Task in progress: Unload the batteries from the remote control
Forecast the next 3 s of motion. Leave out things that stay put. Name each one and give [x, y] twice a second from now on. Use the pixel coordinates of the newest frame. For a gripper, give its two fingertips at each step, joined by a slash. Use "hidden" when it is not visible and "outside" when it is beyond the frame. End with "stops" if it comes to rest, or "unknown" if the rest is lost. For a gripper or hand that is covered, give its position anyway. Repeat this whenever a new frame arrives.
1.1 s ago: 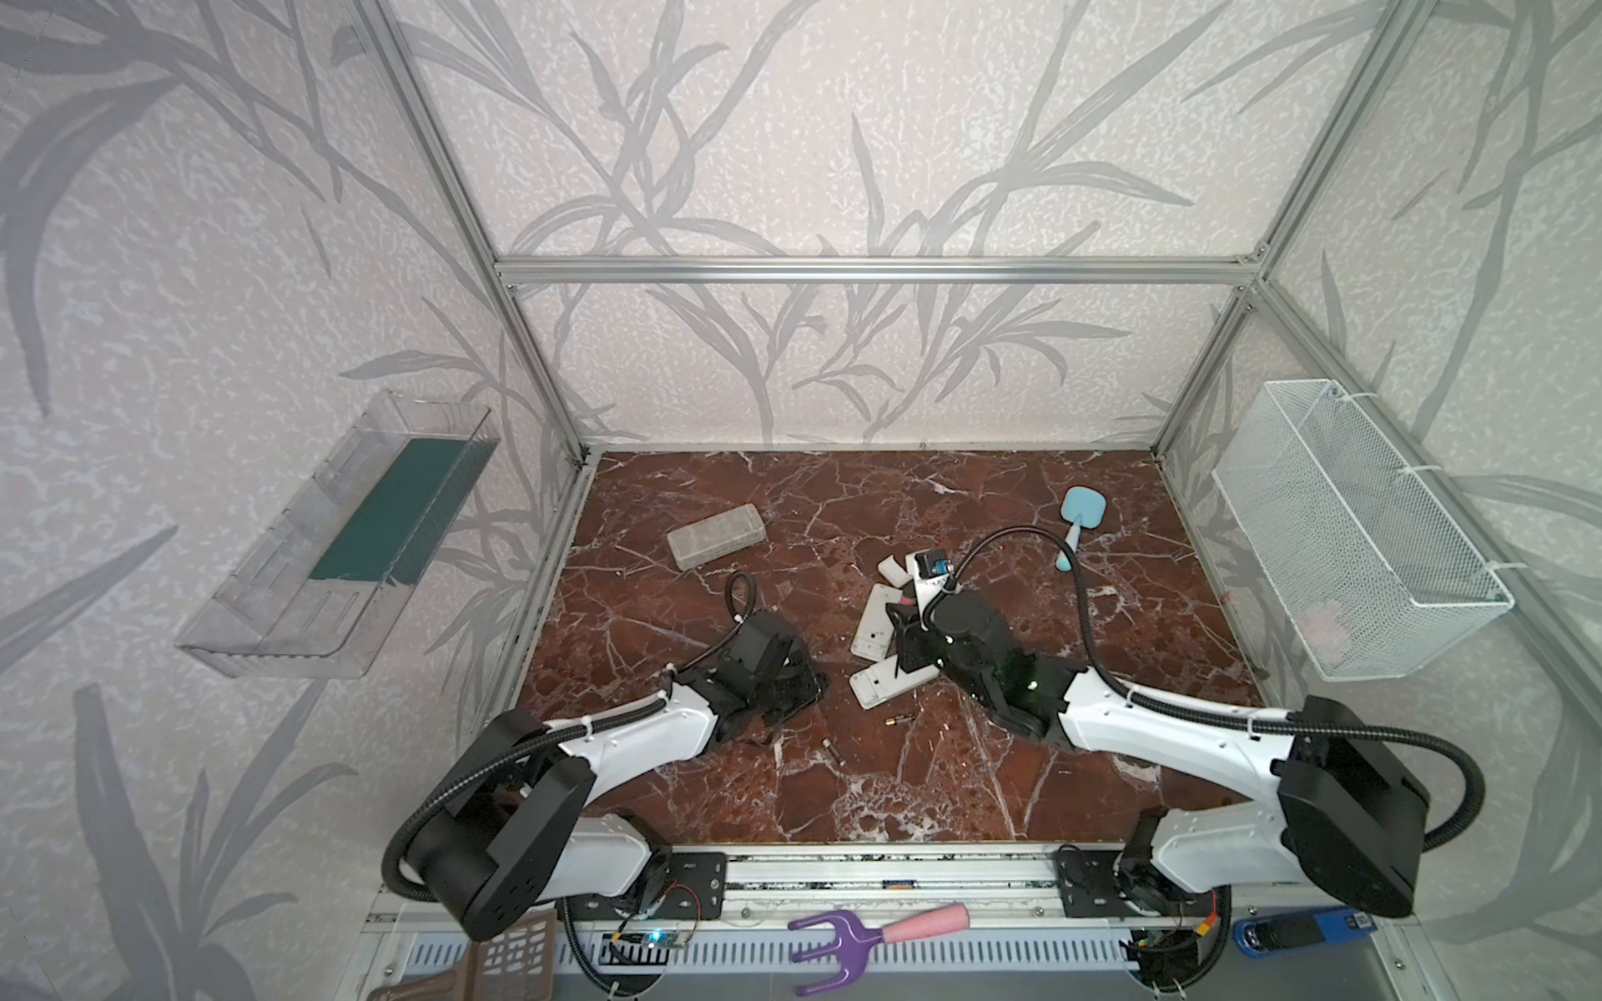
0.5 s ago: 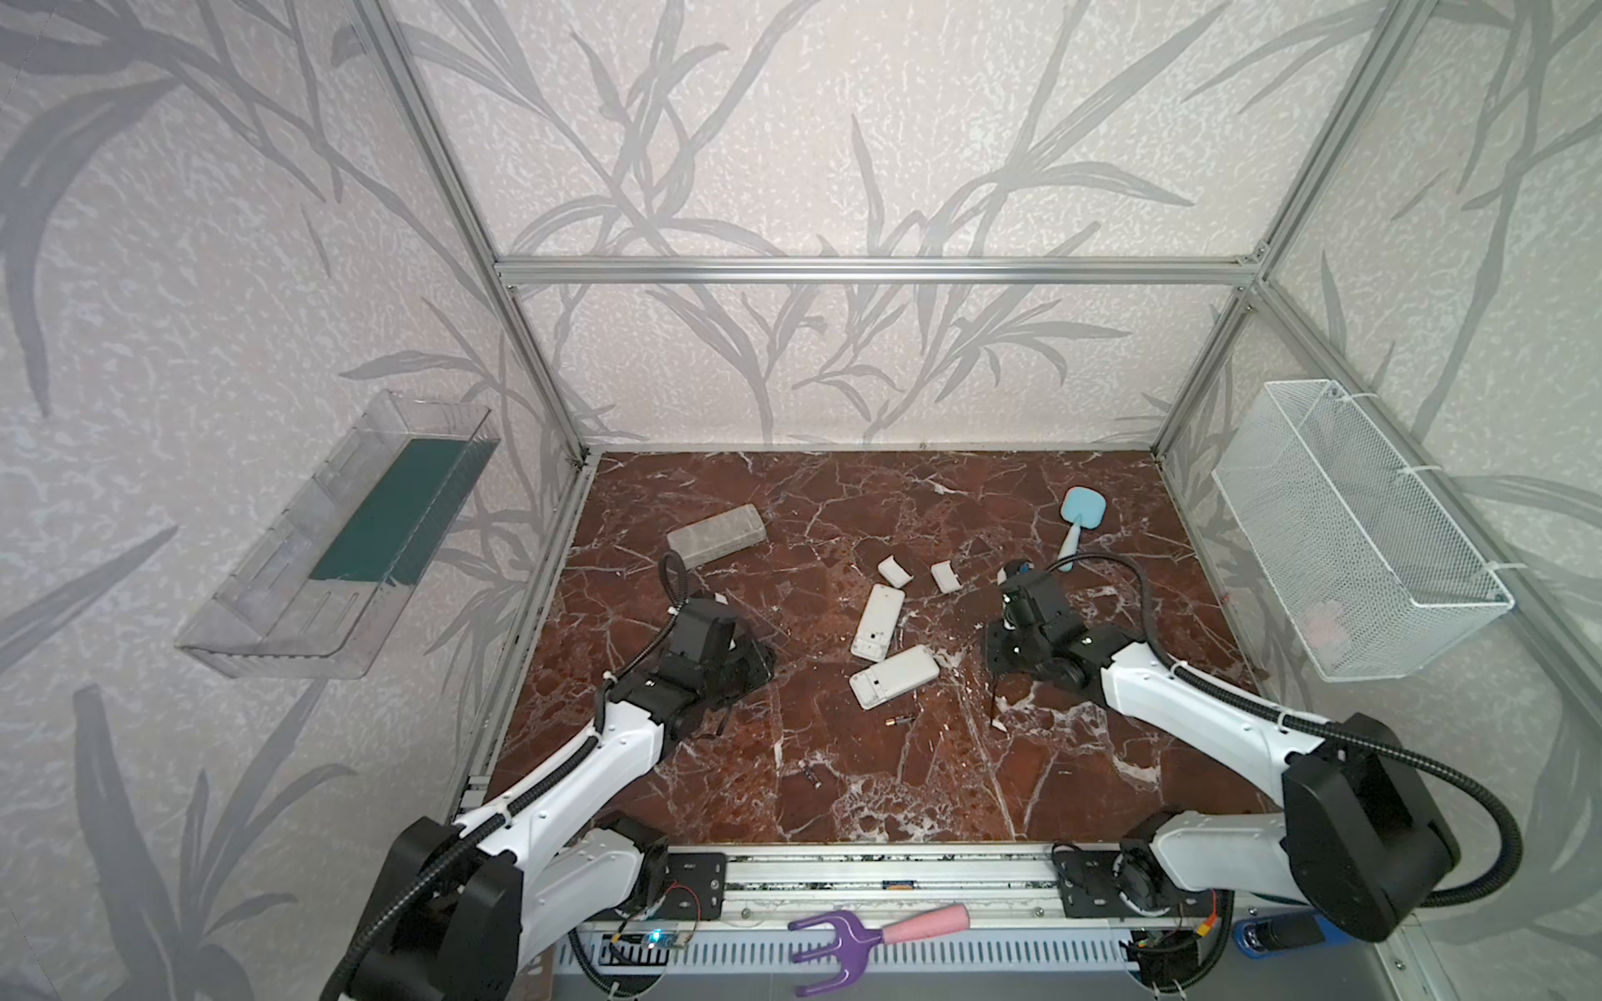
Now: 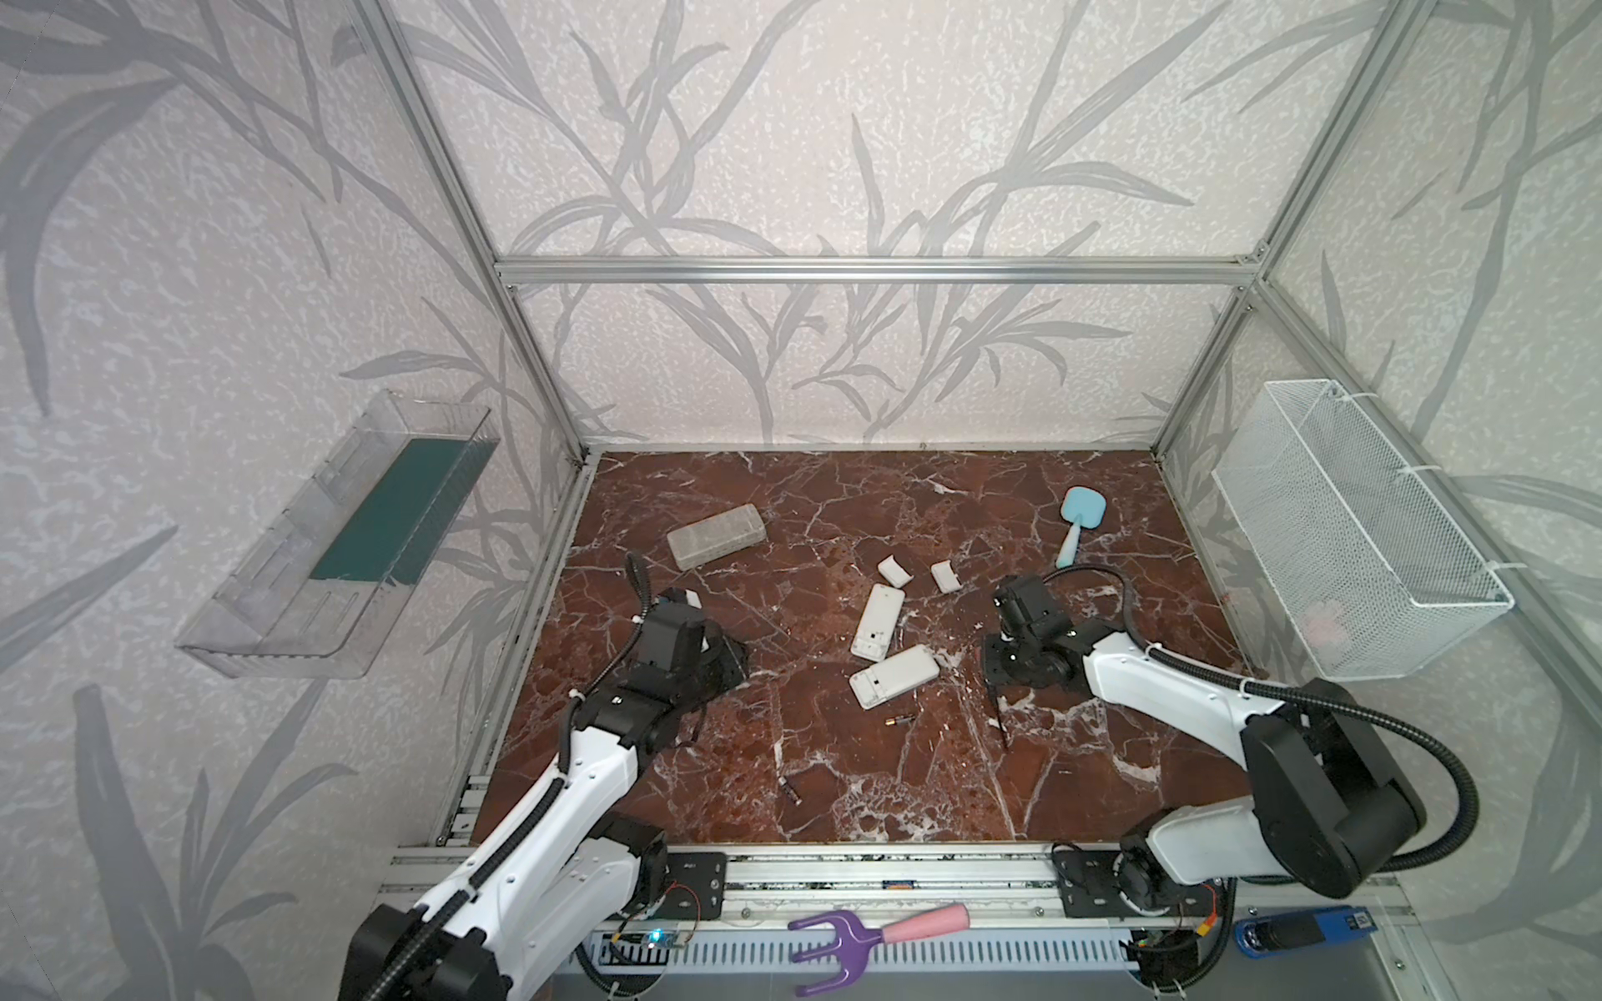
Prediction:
robot's left gripper: [739, 654]/[752, 648] [692, 602]/[726, 592] [613, 567]/[681, 556] [616, 599]/[678, 587] [627, 583]/[687, 573] stops
robot's right gripper: [983, 662]/[1005, 663] [1004, 623]/[1045, 622] [1046, 622]/[1113, 612] [1040, 598]/[1104, 590] [1033, 591]/[1095, 586] stops

